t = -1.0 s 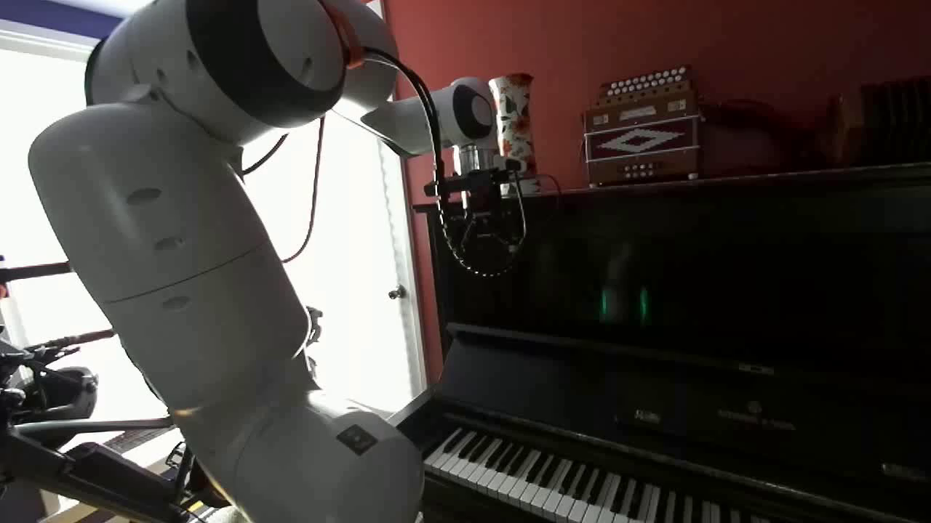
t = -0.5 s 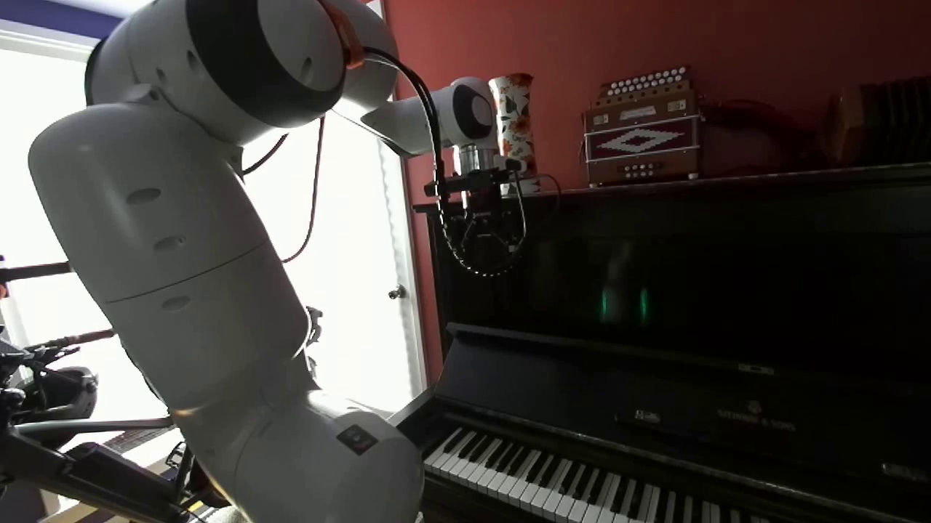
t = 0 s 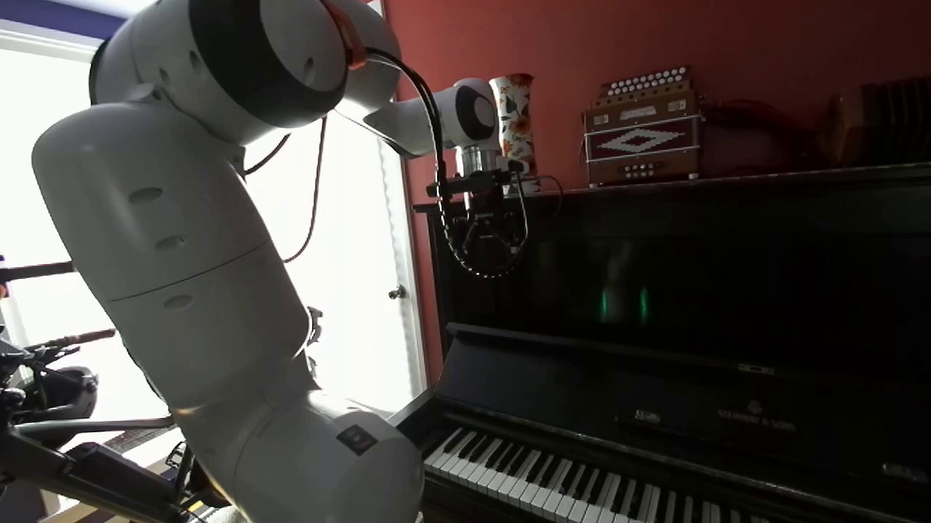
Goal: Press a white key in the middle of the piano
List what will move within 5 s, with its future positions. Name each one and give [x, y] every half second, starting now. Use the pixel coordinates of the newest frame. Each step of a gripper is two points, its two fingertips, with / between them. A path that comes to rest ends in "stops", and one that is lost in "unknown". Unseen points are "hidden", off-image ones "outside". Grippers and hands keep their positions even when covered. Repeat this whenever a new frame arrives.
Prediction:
gripper: [515, 267]/[478, 269] [567, 315]/[527, 312] [595, 379]/[547, 370] [597, 385]/[549, 376] [617, 412]/[564, 405] [634, 482]/[587, 472] [633, 516]/[619, 513] outside outside outside outside

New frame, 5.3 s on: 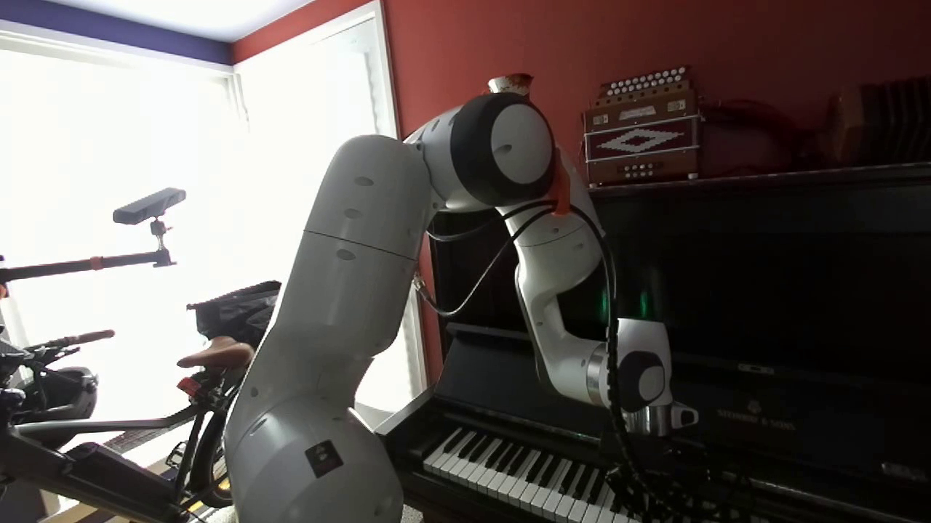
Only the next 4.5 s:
gripper: outside outside outside outside outside [663, 516]/[656, 515] [683, 507]/[642, 500] [694, 493]/[635, 484] [696, 460]/[636, 455] [692, 417]/[634, 416]

